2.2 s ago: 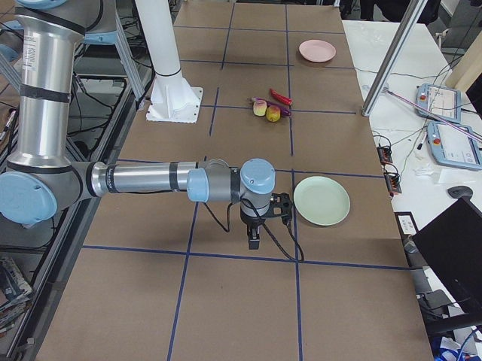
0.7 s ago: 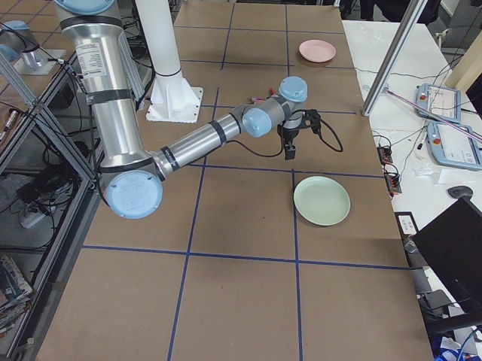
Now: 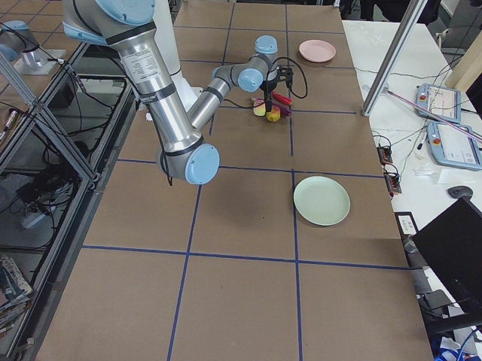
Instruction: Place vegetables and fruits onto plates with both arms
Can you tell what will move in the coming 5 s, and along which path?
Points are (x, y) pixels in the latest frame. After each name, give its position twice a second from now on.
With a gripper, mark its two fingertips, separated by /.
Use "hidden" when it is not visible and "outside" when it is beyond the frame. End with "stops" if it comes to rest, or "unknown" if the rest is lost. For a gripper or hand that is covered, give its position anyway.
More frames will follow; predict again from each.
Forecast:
yellow-pink peach: (260, 108) (260, 108) (260, 108) (260, 108) (260, 108) (260, 107) (262, 101) (274, 101) (296, 134) (319, 169) (323, 189)
robot's right gripper: (269, 97)/(270, 112) (259, 85)/(258, 97) (261, 90)/(261, 100) (263, 96)/(263, 105) (261, 101)/(261, 109) (261, 102)/(261, 110) (261, 94)/(261, 101) (273, 94)/(275, 101) (298, 121)/(303, 131) (316, 160)/(325, 172) (321, 187)/(330, 200)

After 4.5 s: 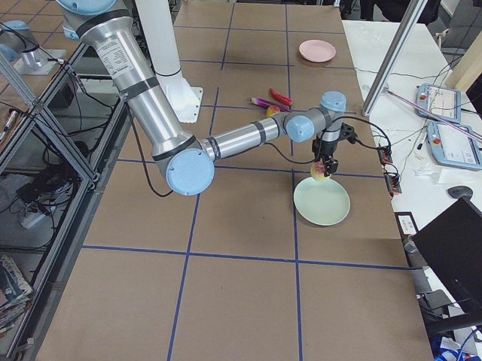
yellow-pink peach: (320, 171) (323, 191) (323, 198) stops
purple eggplant: (271, 106) (271, 106) (271, 106) (271, 106) (271, 106) (271, 106) (271, 106) (272, 105) (275, 93) (283, 77) (304, 53)
robot's left gripper: outside outside outside (282, 8)/(277, 14) (280, 39)/(277, 44) (269, 69)/(267, 75) (264, 92)/(263, 100) (260, 98)/(258, 107) (260, 99)/(259, 103) (264, 79)/(265, 81) (288, 58)/(291, 60)
robot's right gripper: (317, 162)/(325, 174) (321, 187)/(330, 200) (320, 184)/(332, 199) (324, 178)/(335, 195) (317, 184)/(328, 203) stops

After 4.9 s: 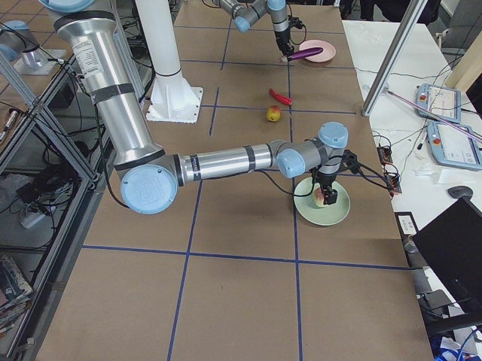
yellow-red pomegranate: (273, 114) (273, 114) (273, 114) (273, 114) (273, 114) (273, 114) (273, 114) (274, 113) (274, 112) (285, 116) (307, 125)
purple eggplant: (303, 53) (311, 49) (319, 44) (323, 42) stops
robot's left gripper: (285, 59)/(288, 61) (303, 48)/(306, 50) (308, 42)/(310, 46) (306, 38)/(310, 47) (302, 29)/(304, 38) (296, 26)/(297, 33) stops
robot's right gripper: (315, 184)/(325, 203) (314, 177)/(324, 195) (309, 163)/(317, 181) (304, 153)/(311, 171) (292, 128)/(296, 145) (277, 99)/(278, 113) (274, 94)/(275, 105) (271, 102)/(273, 111) (269, 106)/(271, 115) (276, 103)/(277, 110) (301, 110)/(305, 118)

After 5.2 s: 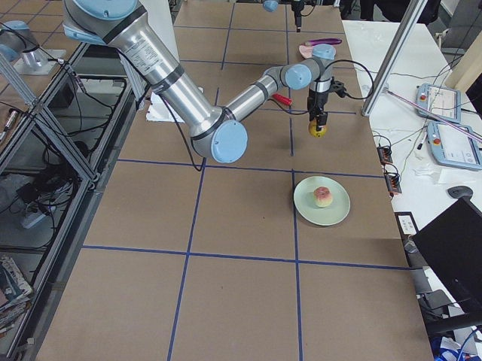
yellow-red pomegranate: (317, 129) (314, 160) (312, 188) stops
red chili pepper: (280, 98) (280, 98) (280, 98) (280, 98) (280, 98) (280, 98) (280, 98) (280, 98) (284, 90) (301, 66) (313, 48)
robot's left gripper: (295, 26)/(296, 33) (295, 26)/(296, 33) (295, 26)/(297, 33) (295, 26)/(297, 33) (293, 37)/(293, 44) (285, 64)/(283, 70) (284, 86)/(281, 94) (284, 95)/(281, 104) (284, 98)/(283, 100) (306, 65)/(307, 68) (316, 49)/(318, 52)
robot's right gripper: (311, 122)/(318, 131) (314, 157)/(323, 168) (305, 182)/(314, 193) (306, 185)/(315, 196) (310, 164)/(319, 180) (309, 161)/(317, 178) (304, 160)/(311, 179) stops

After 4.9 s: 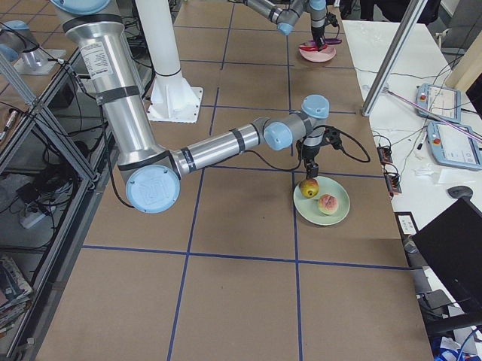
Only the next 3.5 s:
robot's left gripper: (316, 49)/(318, 52) (317, 47)/(320, 53) (312, 28)/(313, 37) (304, 3)/(301, 11) outside/(274, 2) outside stops
robot's right gripper: (301, 160)/(309, 178) (300, 159)/(308, 177) (296, 161)/(304, 179) (290, 168)/(297, 188) (279, 185)/(288, 207) (247, 219)/(250, 245) (236, 226)/(237, 253) (231, 228)/(232, 255)

